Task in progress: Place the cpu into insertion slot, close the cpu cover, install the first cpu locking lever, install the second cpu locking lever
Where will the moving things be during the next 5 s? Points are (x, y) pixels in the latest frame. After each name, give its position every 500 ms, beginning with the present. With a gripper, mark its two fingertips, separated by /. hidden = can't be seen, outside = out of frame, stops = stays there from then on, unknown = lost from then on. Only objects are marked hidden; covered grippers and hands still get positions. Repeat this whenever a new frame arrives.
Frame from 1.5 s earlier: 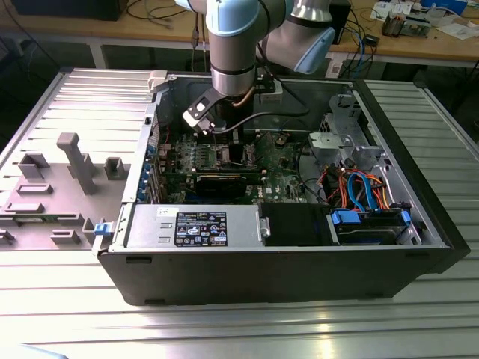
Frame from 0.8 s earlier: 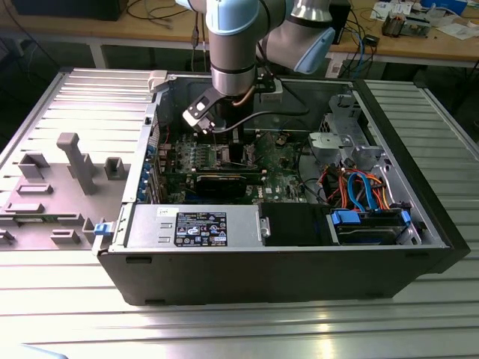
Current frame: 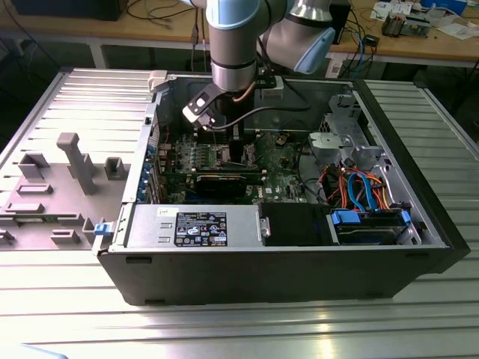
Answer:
gripper: (235, 161)/(234, 145) (236, 160)/(234, 144) (236, 157)/(235, 145) (235, 153)/(235, 149) (235, 151)/(235, 151) stops

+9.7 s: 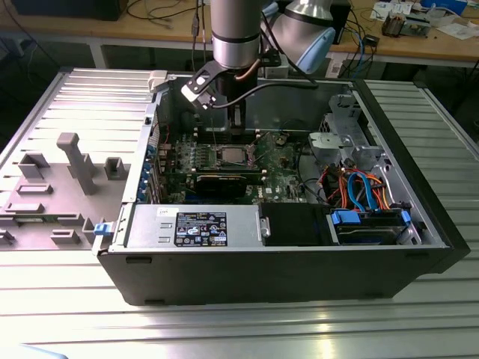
gripper: (236, 140)/(236, 140) (236, 138)/(236, 138) (236, 136)/(236, 136) (237, 133)/(237, 133) stops

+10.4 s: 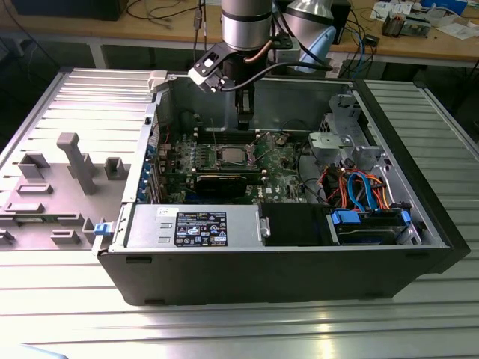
gripper: (242, 129)/(242, 129) (243, 129)/(243, 129) (248, 129)/(248, 129) (254, 129)/(254, 129) (254, 129)/(254, 129) (254, 129)/(254, 129) (255, 129)/(255, 129) (255, 129)/(255, 129) (256, 130)/(256, 129) (259, 130)/(259, 129) (261, 130)/(261, 129)

